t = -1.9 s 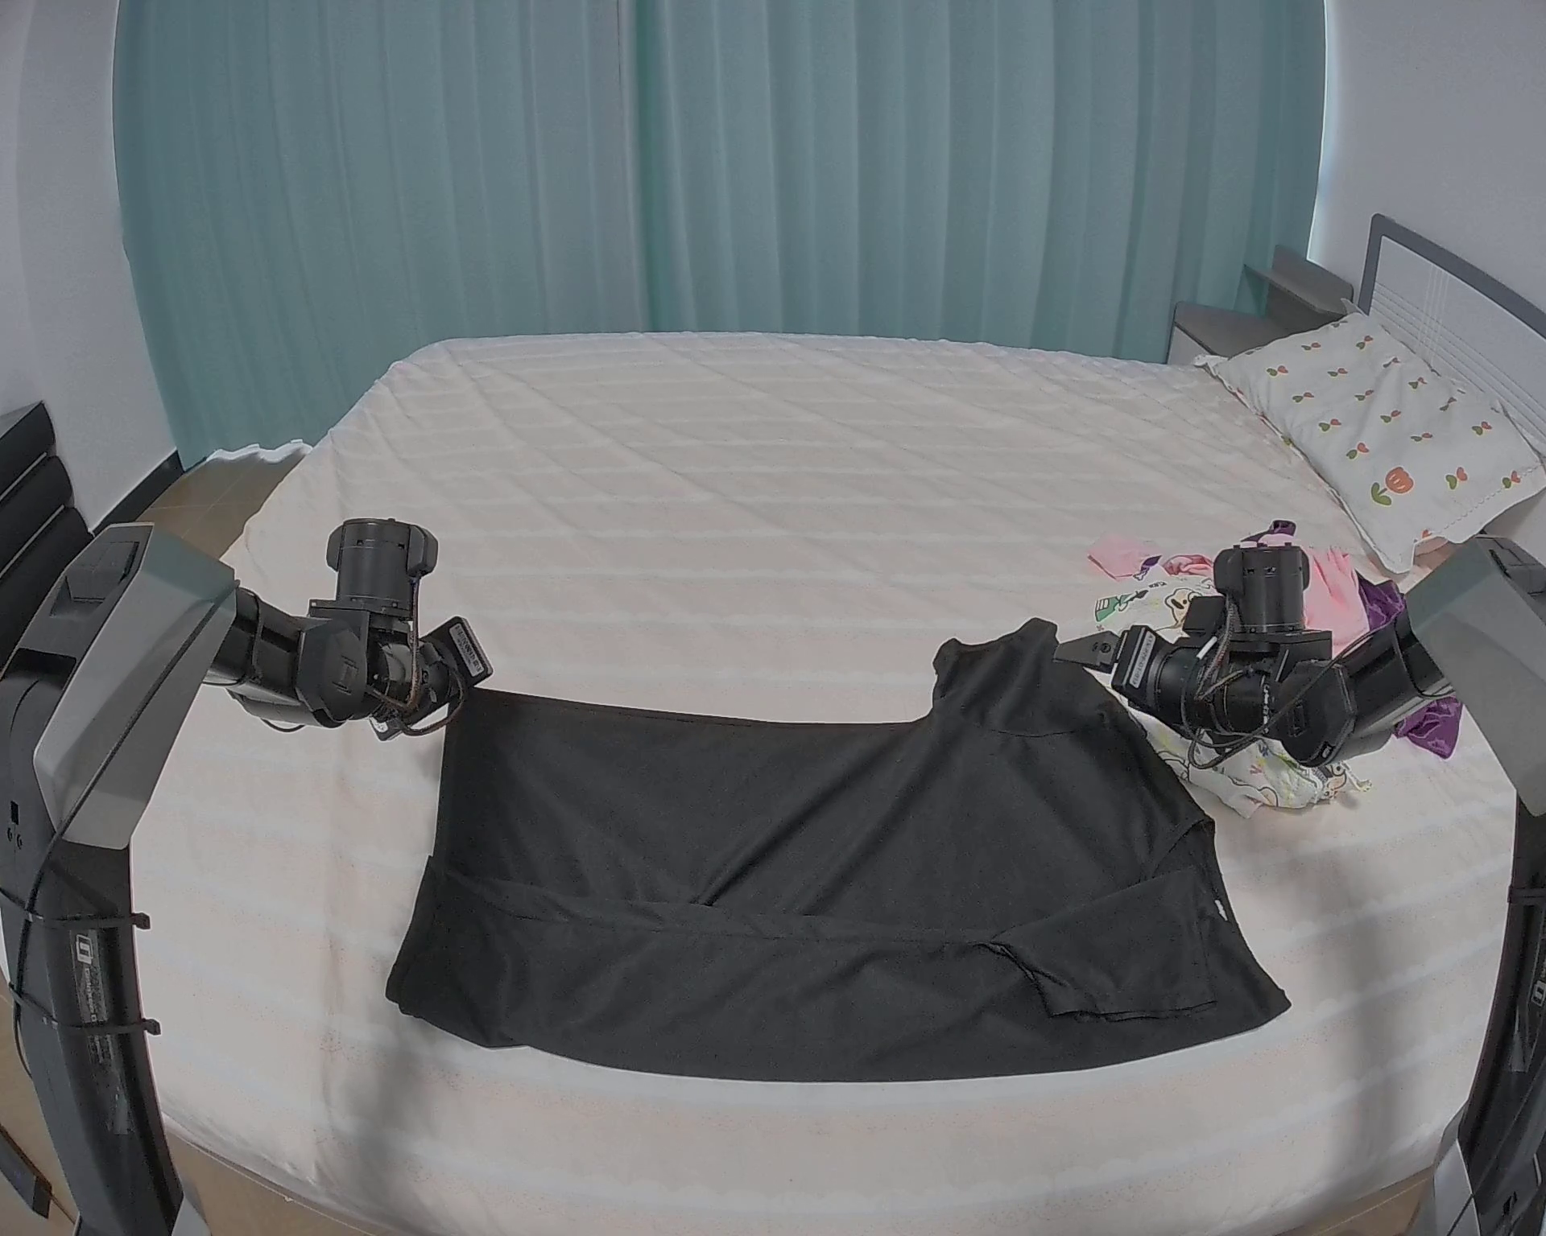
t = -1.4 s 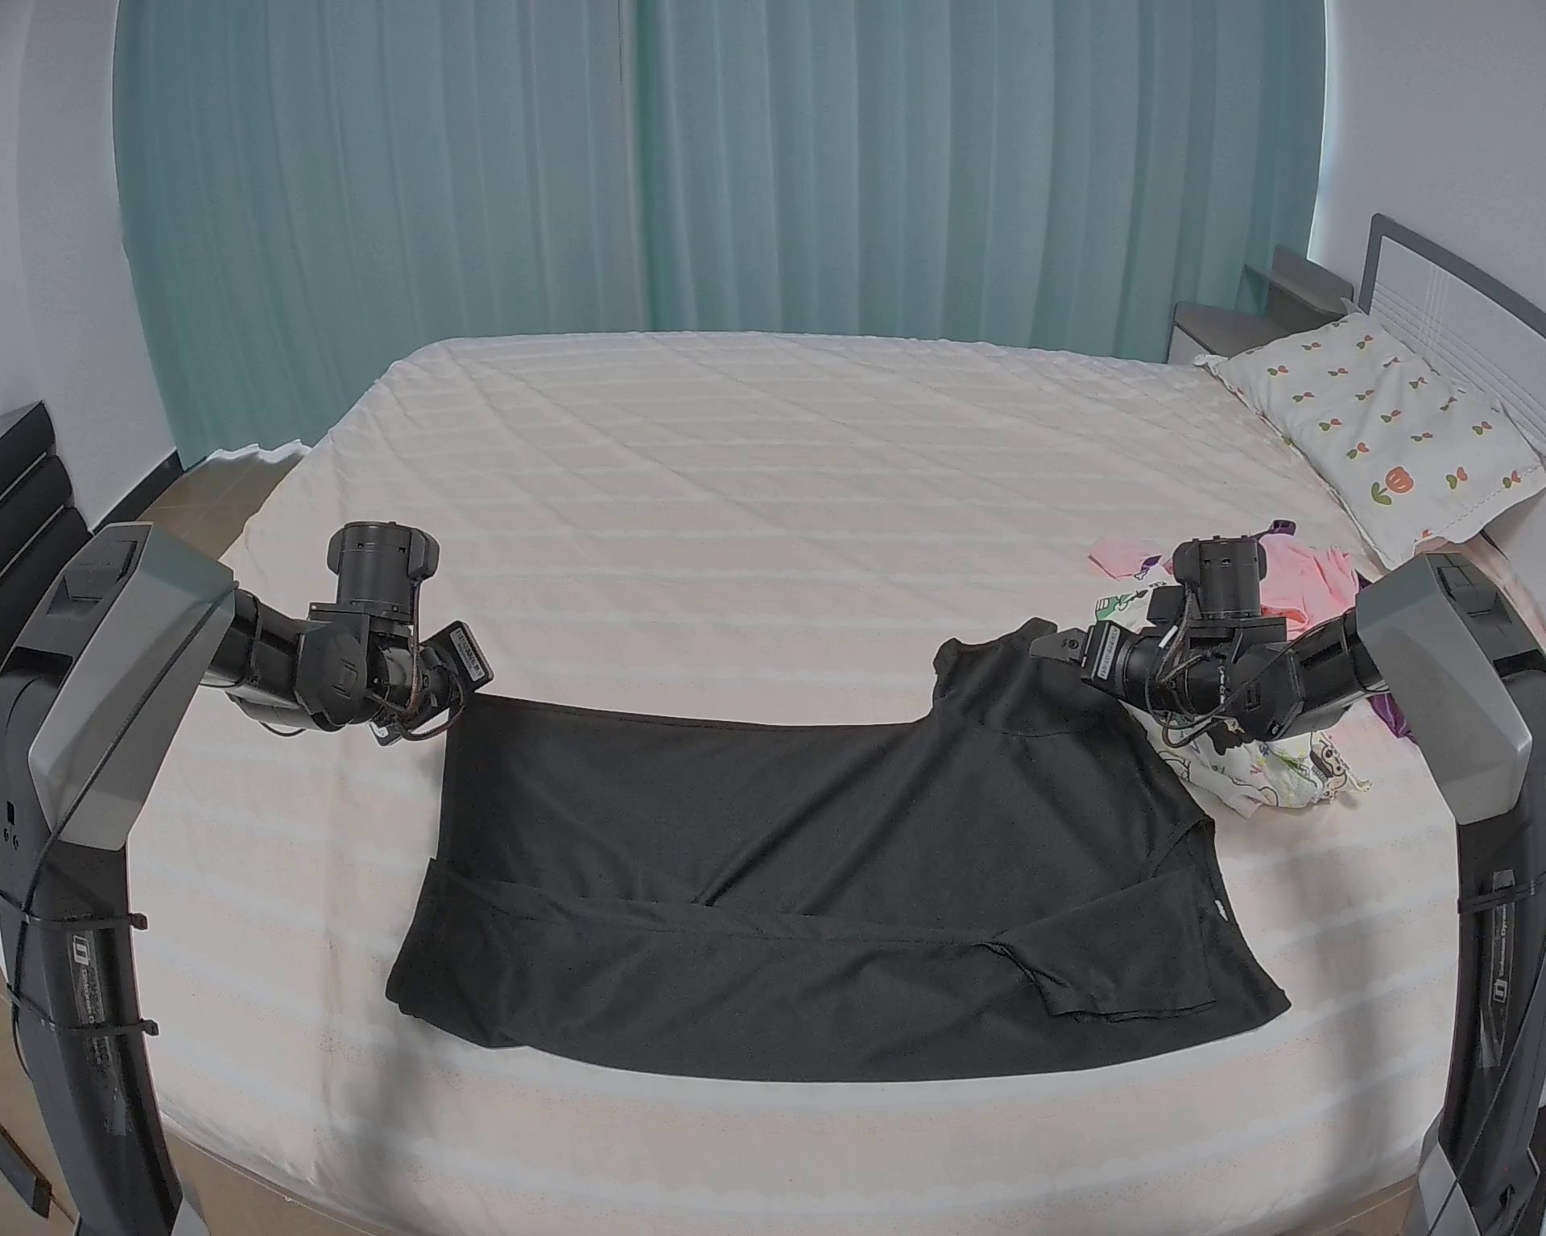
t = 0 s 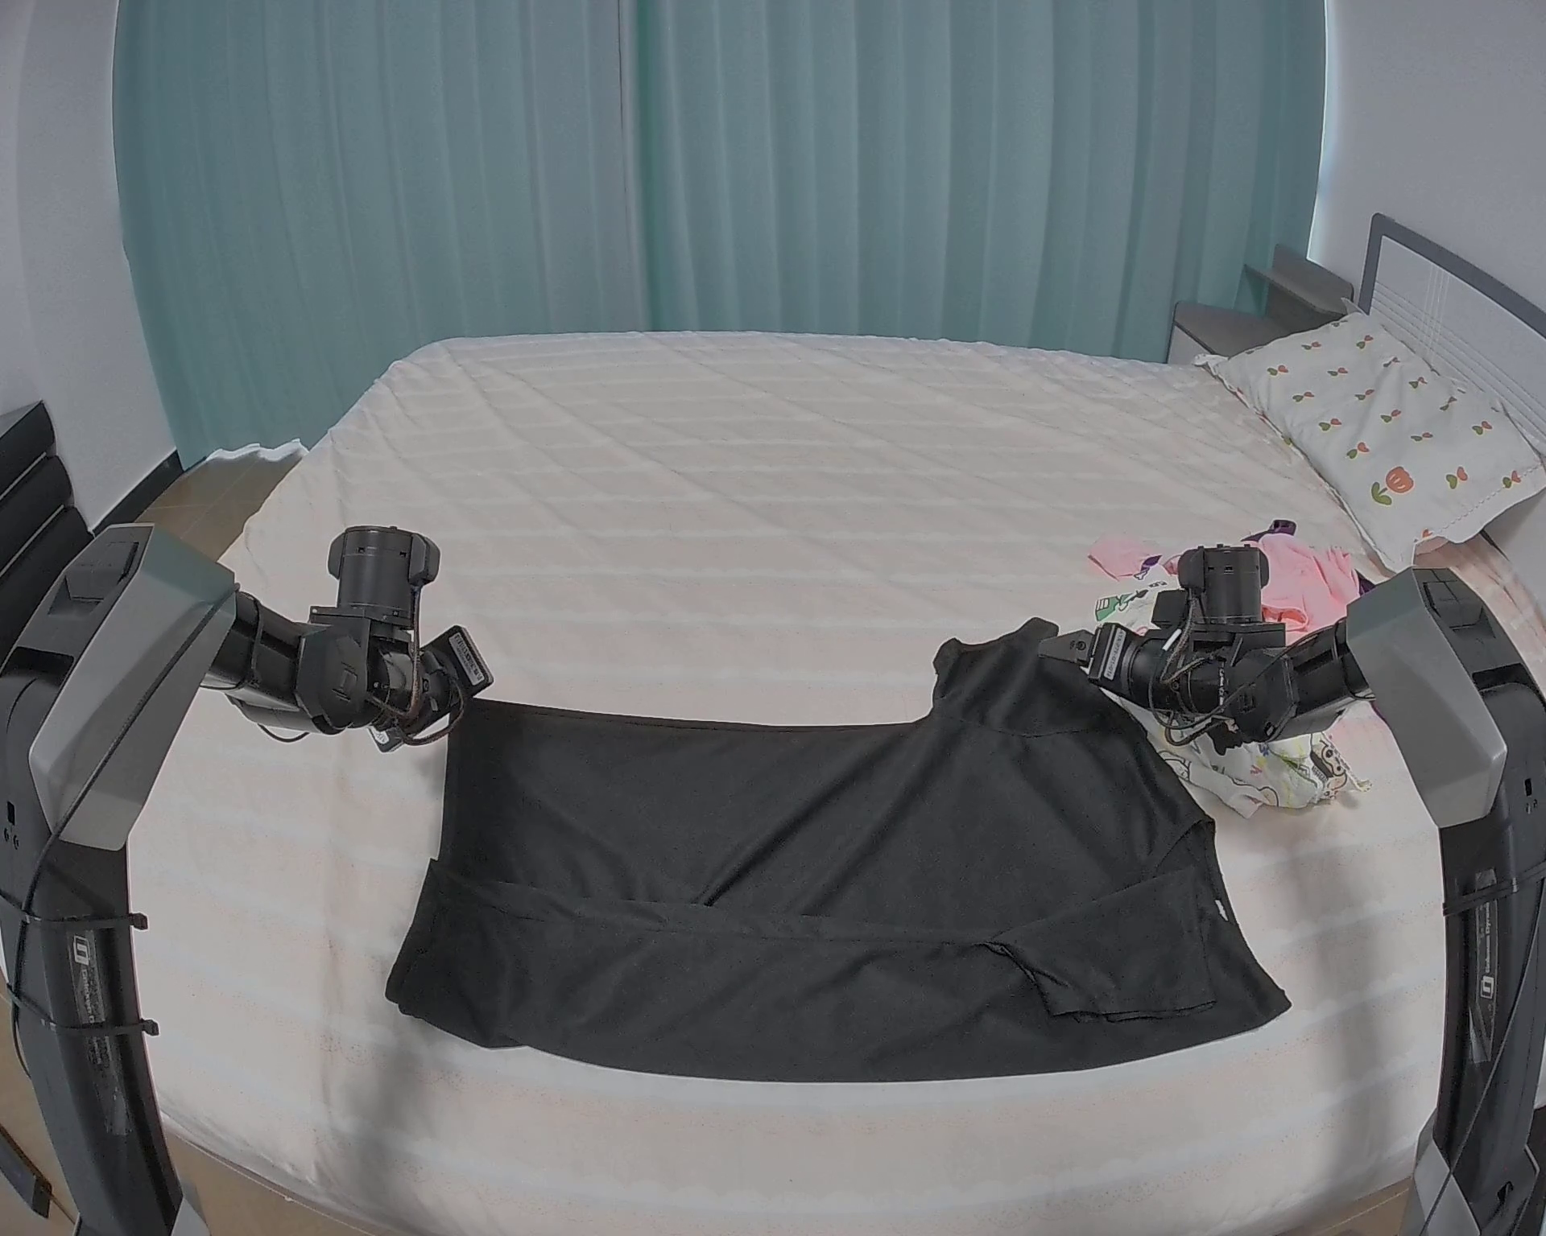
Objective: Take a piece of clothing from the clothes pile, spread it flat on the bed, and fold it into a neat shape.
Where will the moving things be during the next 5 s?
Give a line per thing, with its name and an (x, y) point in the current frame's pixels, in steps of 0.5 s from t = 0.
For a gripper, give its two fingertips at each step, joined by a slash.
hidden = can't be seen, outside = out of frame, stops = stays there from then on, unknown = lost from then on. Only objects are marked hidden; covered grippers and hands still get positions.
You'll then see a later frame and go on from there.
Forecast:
black T-shirt: (846, 874) (846, 874) (846, 870) (842, 865) (835, 858) (828, 851) (826, 870) (826, 896) (826, 922) stops
robot's left gripper: (455, 695)/(460, 692) (456, 698)/(460, 694) (449, 691)/(454, 687) (439, 674)/(443, 671) (424, 650)/(429, 647) (414, 647)/(419, 644) (415, 672)/(420, 669) (402, 735)/(407, 732) (405, 822)/(410, 820) (362, 867)/(455, 823) (355, 891)/(430, 803)
robot's right gripper: (1049, 642)/(1118, 676) (1057, 664)/(1095, 683) (1096, 667)/(1100, 669) (1120, 639)/(1123, 641) (1163, 632)/(1165, 634) (1182, 626)/(1184, 628) (1189, 650)/(1191, 652) (1198, 747)/(1200, 749) (1189, 828)/(1192, 829) (1166, 817)/(1217, 852) (1227, 801)/(1267, 884)

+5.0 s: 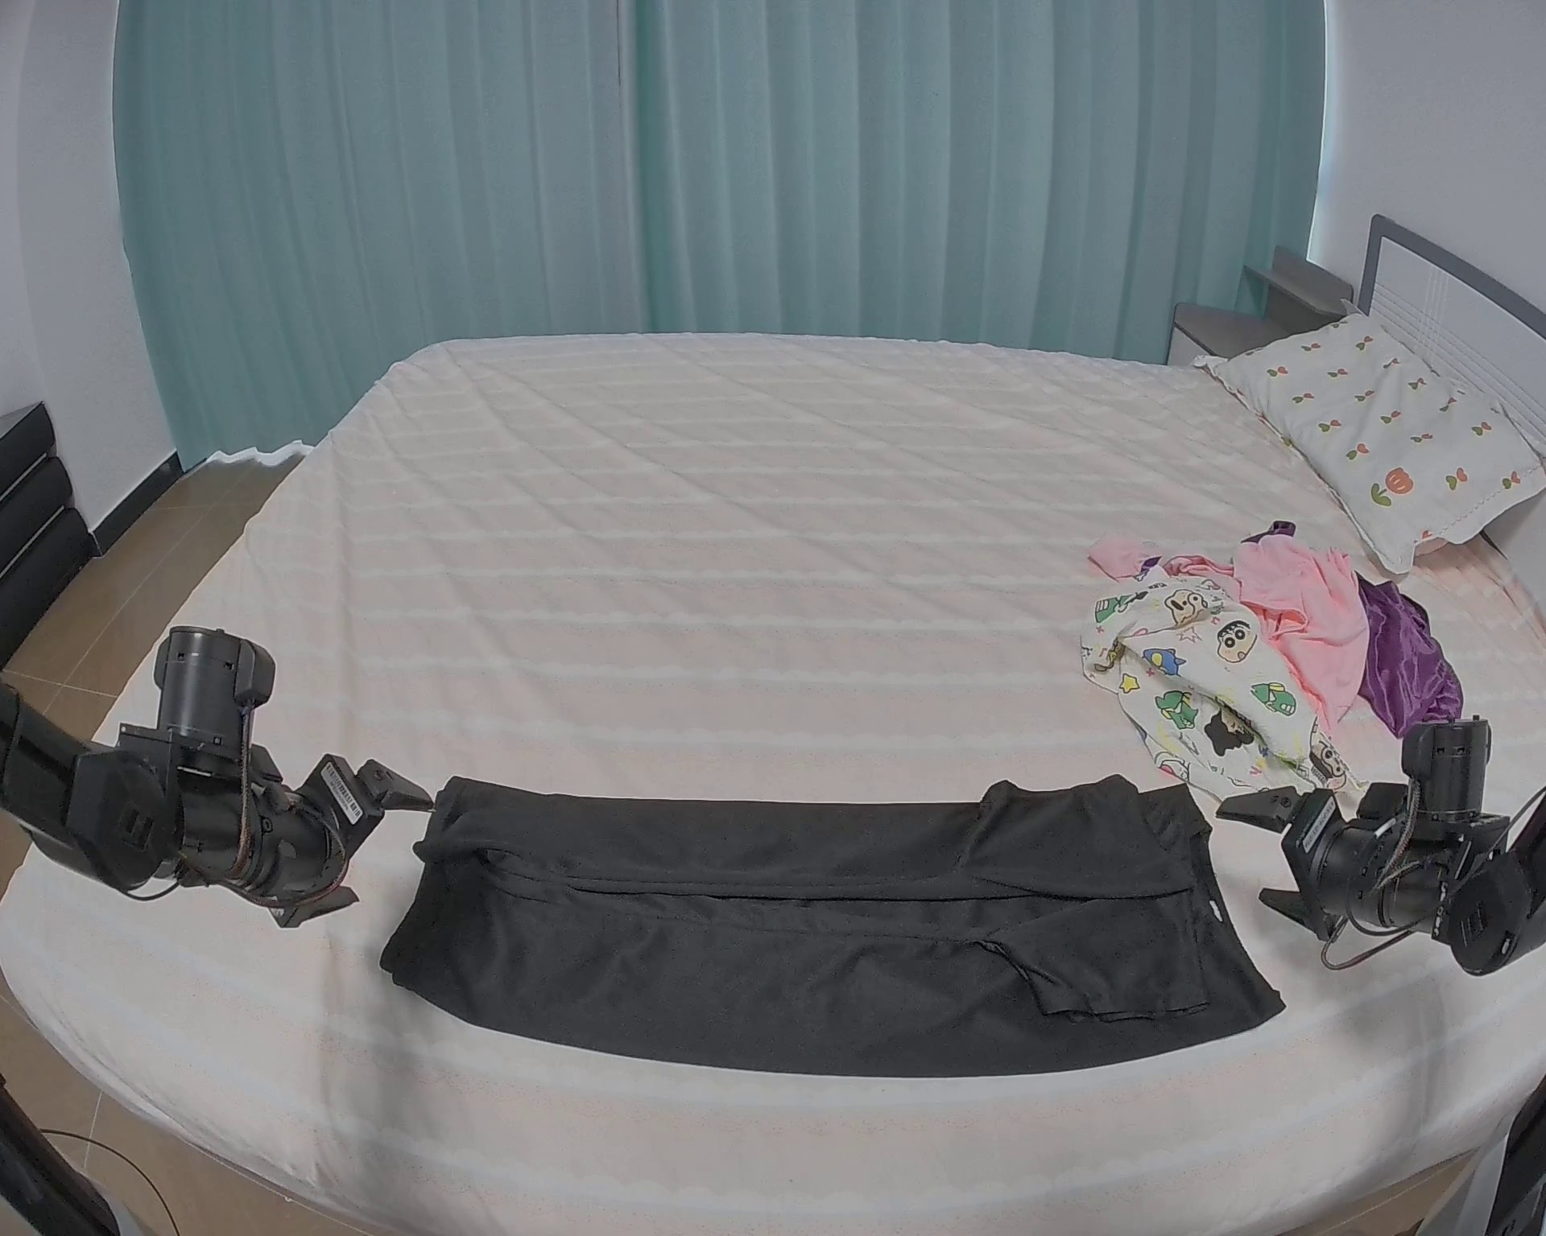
black T-shirt: (826, 927) (837, 893) (847, 860) (854, 834) (846, 838) (835, 844) (826, 850) stops
robot's left gripper: (355, 891)/(430, 803) (401, 948)/(458, 837) (437, 926)/(481, 817) (468, 930)/(511, 820) (477, 929)/(519, 818) (447, 930)/(497, 825) (450, 918)/(485, 847) (463, 894)/(465, 888) (462, 893)/(465, 887) (460, 899)/(463, 893) (443, 919)/(446, 913)
robot's right gripper: (1227, 801)/(1267, 884) (1228, 832)/(1259, 927) (1218, 848)/(1251, 943) (1204, 844)/(1238, 936) (1206, 839)/(1239, 931) (1186, 850)/(1219, 944) (1175, 871)/(1215, 961) (1151, 873)/(1196, 959) (1129, 871)/(1175, 953) (1145, 918)/(1152, 931) (1166, 931)/(1168, 935)

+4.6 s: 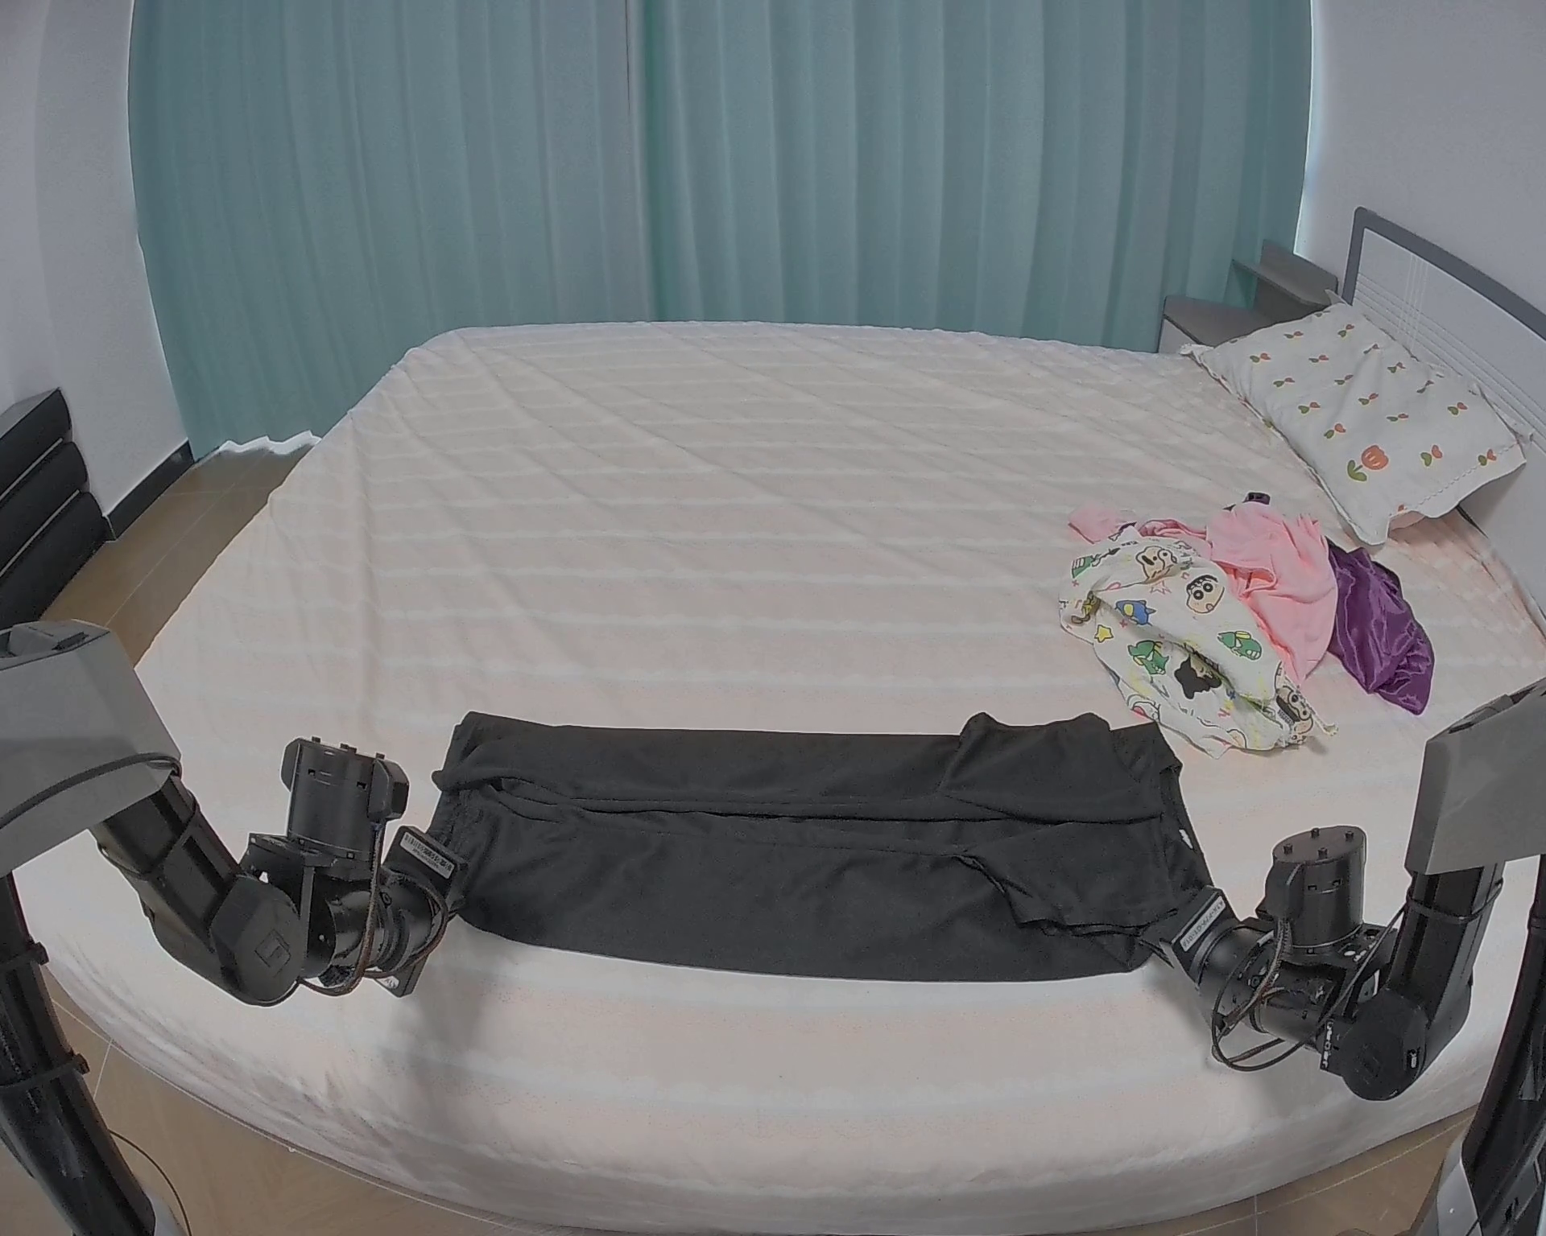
black T-shirt: (826, 850) (819, 852) (816, 876) (811, 923) (807, 949) stops
robot's left gripper: (459, 905)/(461, 900) (438, 921)/(441, 915) (427, 953)/(429, 947) (410, 1017)/(414, 1012) (405, 1066)/(426, 1040) (338, 1043)/(403, 956) (342, 909)/(402, 799) (444, 926)/(509, 818) (447, 914)/(507, 809) (460, 879)/(464, 874) (455, 855)/(458, 849)
robot's right gripper: (1150, 928)/(1153, 933) (1168, 929)/(1171, 934) (1182, 964)/(1185, 968) (1196, 1002)/(1199, 1005) (1197, 1024)/(1208, 1033) (1201, 952)/(1261, 1015) (1279, 816)/(1326, 898) (1246, 801)/(1289, 890) (1233, 815)/(1278, 902) (1204, 822)/(1244, 918) (1154, 826)/(1194, 927)

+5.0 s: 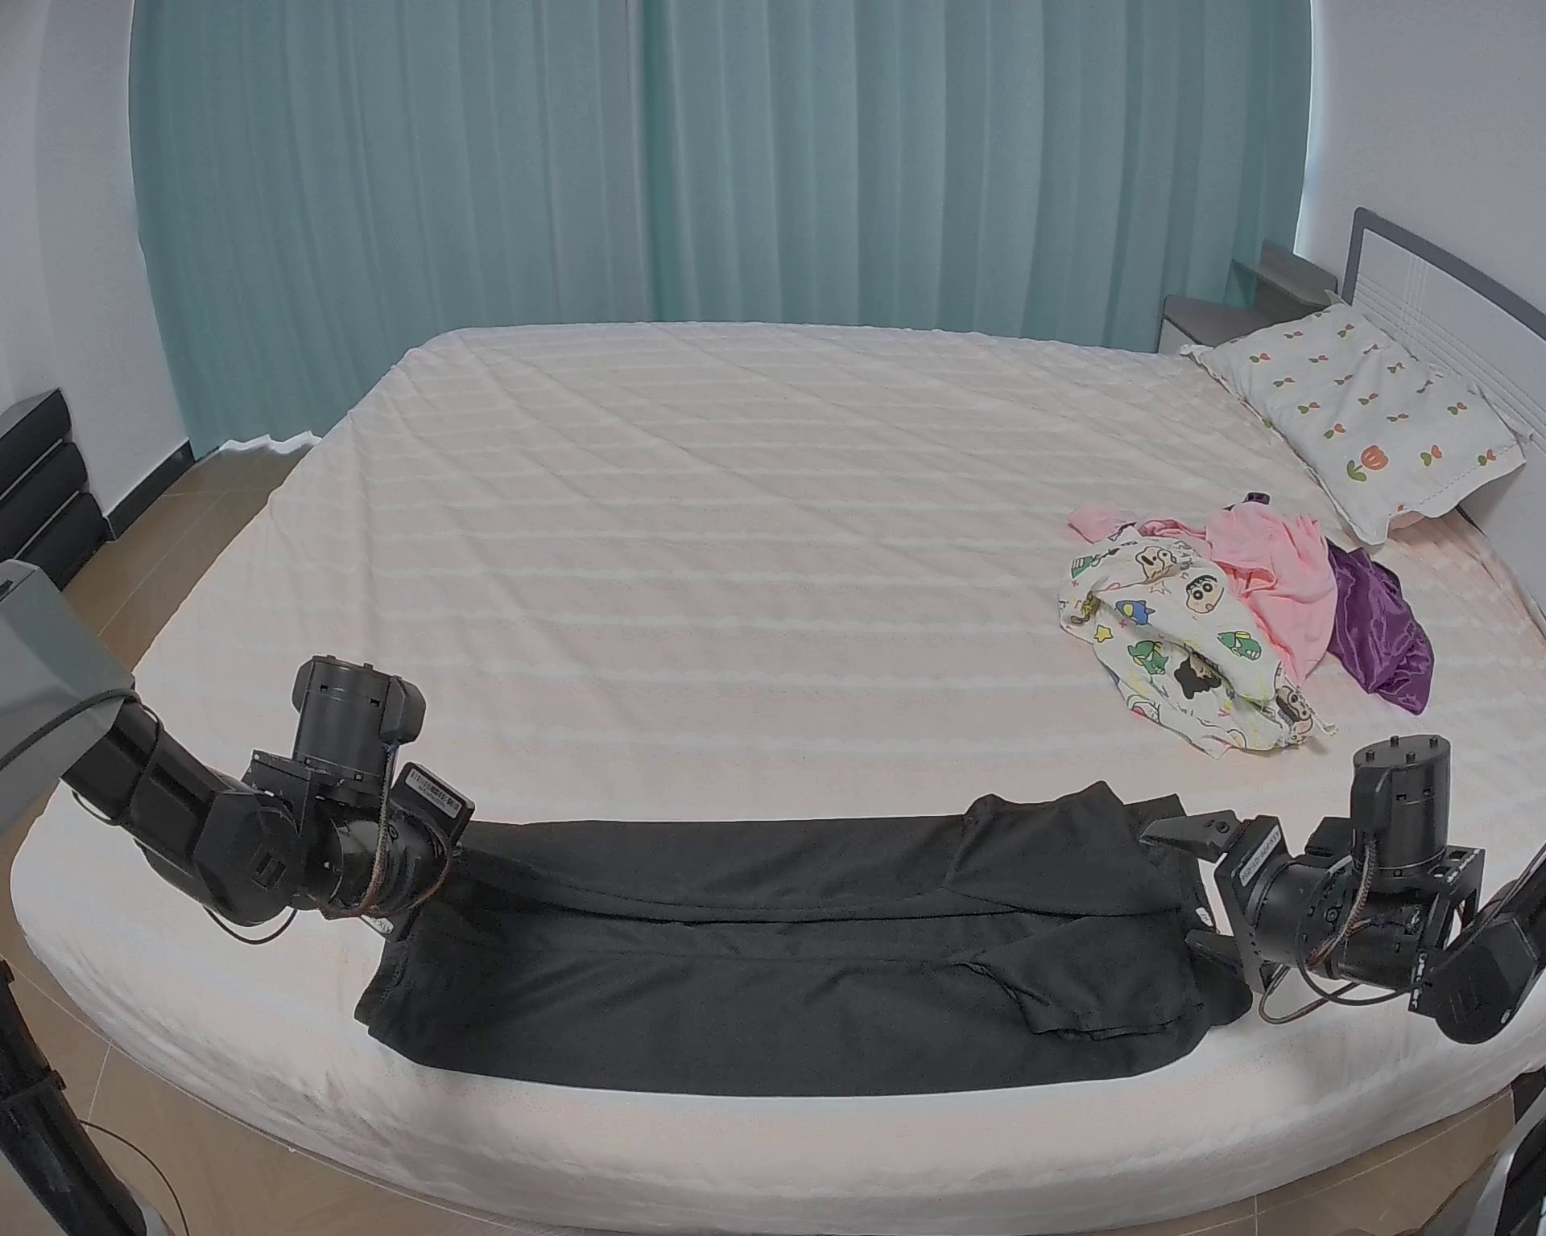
black T-shirt: (807, 949) (807, 949) (807, 946) (807, 944) (802, 924) (797, 904) (796, 902) (800, 920) (806, 945) stops
robot's left gripper: (455, 855)/(458, 849) (447, 837)/(450, 831) (444, 833)/(447, 827) (436, 830)/(439, 824) (442, 766)/(445, 759) (446, 707)/(449, 701) (432, 703)/(434, 697) (419, 744)/(421, 738) (425, 840)/(428, 835) (434, 886)/(438, 881) (398, 932)/(464, 838)
robot's right gripper: (1154, 826)/(1194, 927) (1121, 844)/(1169, 938) (1101, 835)/(1154, 926) (1136, 868)/(1139, 873) (1167, 771)/(1170, 776) (1175, 714)/(1177, 719) (1170, 683)/(1173, 688) (1175, 747)/(1177, 752) (1170, 860)/(1173, 864) (1161, 900)/(1165, 903) (1147, 845)/(1206, 918)

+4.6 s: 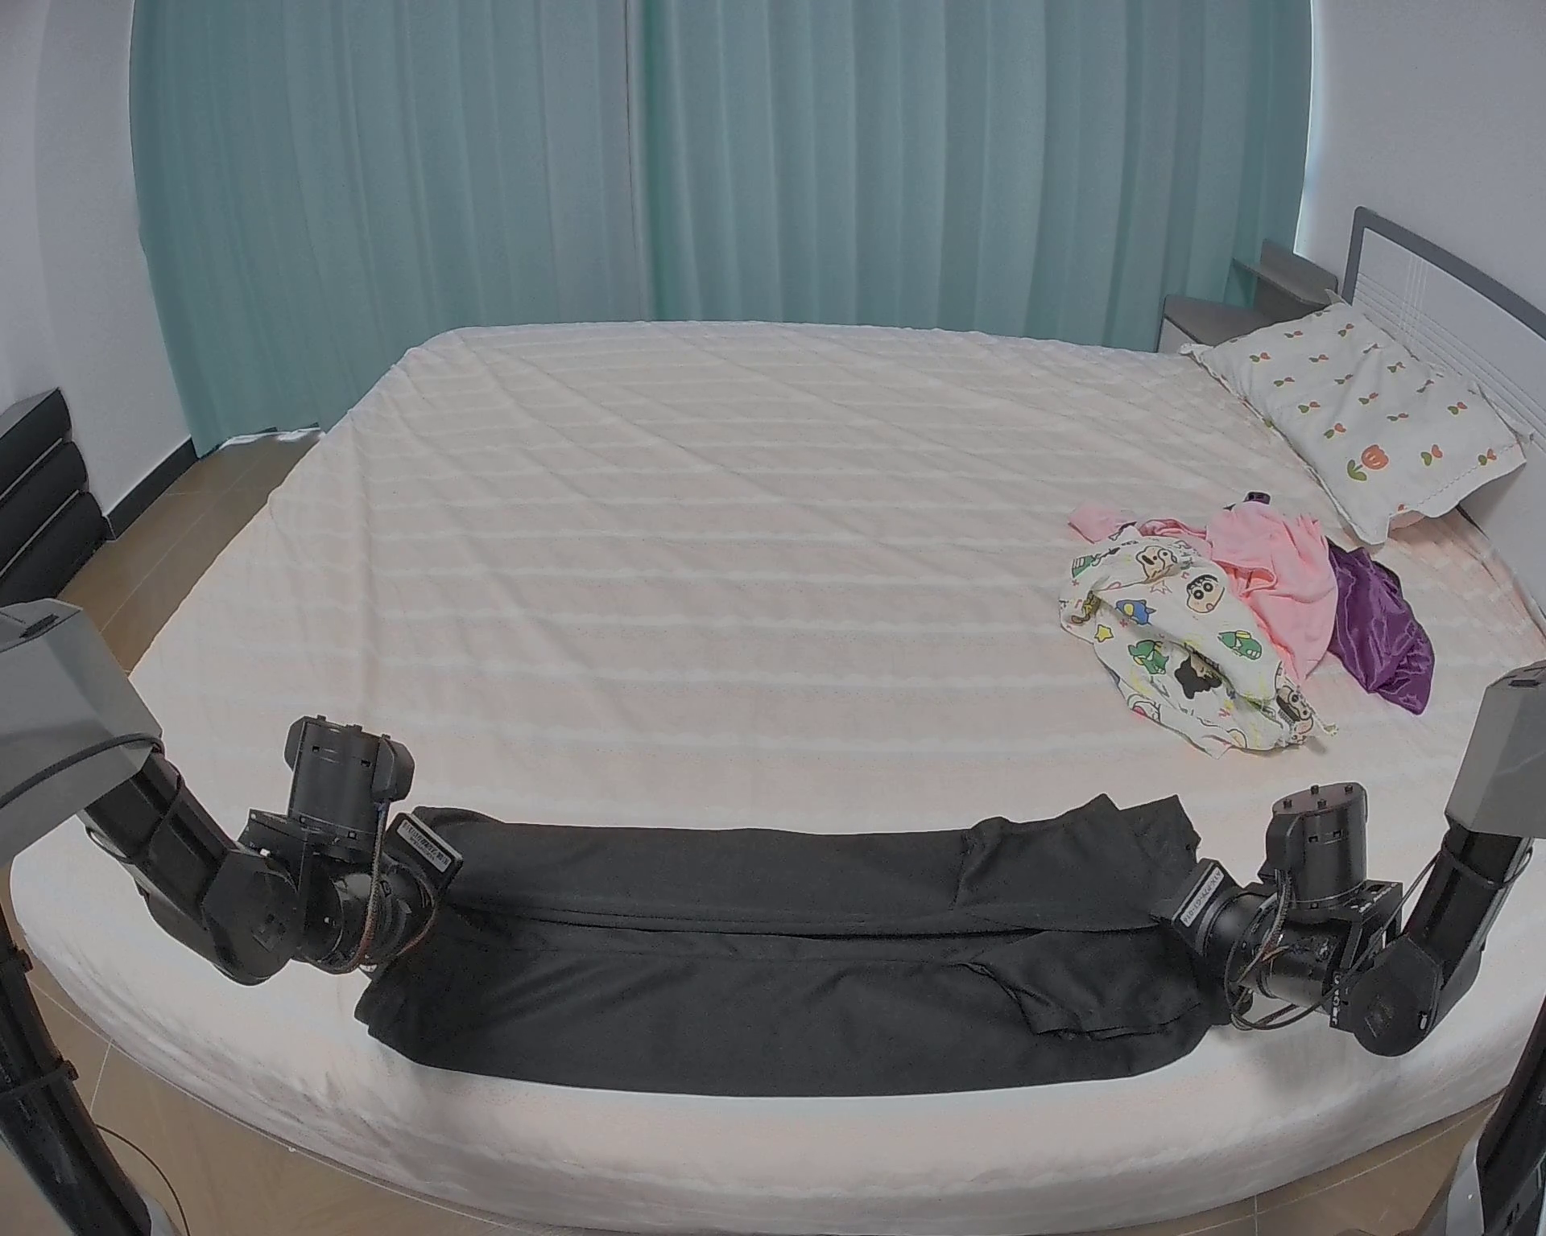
robot's left gripper: (434, 893)/(439, 887) (386, 920)/(453, 824) (365, 848)/(441, 766) (397, 840)/(476, 775) (409, 816)/(413, 812) (396, 820)/(413, 805) (360, 819)/(434, 748) (364, 853)/(452, 820) (367, 890)/(458, 869) (390, 901)/(484, 886) (392, 893)/(484, 880)
robot's right gripper: (1161, 902)/(1166, 906) (1158, 836)/(1216, 910) (1188, 832)/(1236, 914) (1184, 860)/(1233, 939) (1184, 859)/(1231, 937) (1184, 862)/(1231, 940) (1185, 862)/(1232, 941) (1185, 870)/(1233, 948) stops

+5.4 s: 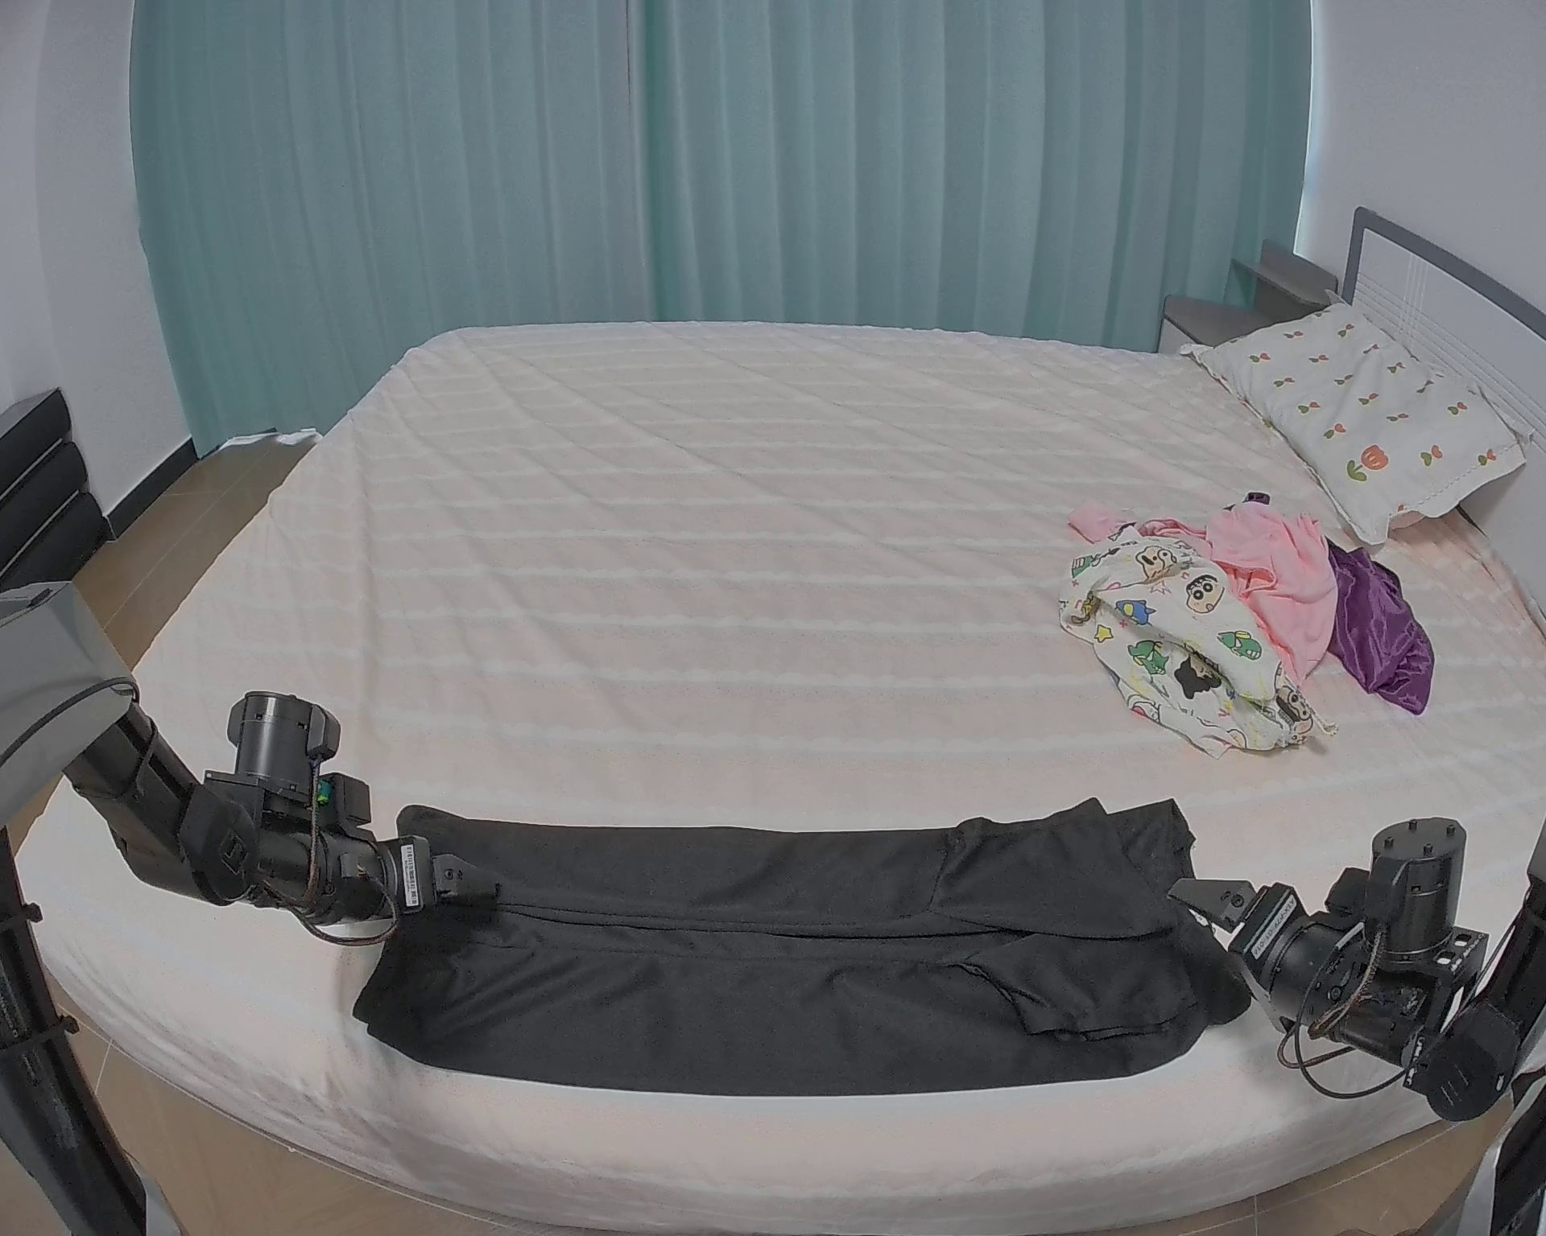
black T-shirt: (802, 954) (798, 954) (782, 952) (750, 949) (730, 949) (725, 949) (714, 950) (669, 953) (623, 958) (585, 966) (587, 968)
robot's left gripper: (399, 899)/(490, 885) (439, 898)/(446, 897) (394, 873)/(401, 871) (353, 860)/(359, 858) (331, 849)/(337, 847) (343, 843)/(349, 840) (430, 852)/(438, 849) (578, 860)/(587, 856) (675, 864)/(685, 861) (714, 851)/(729, 844) (676, 881)/(800, 809)

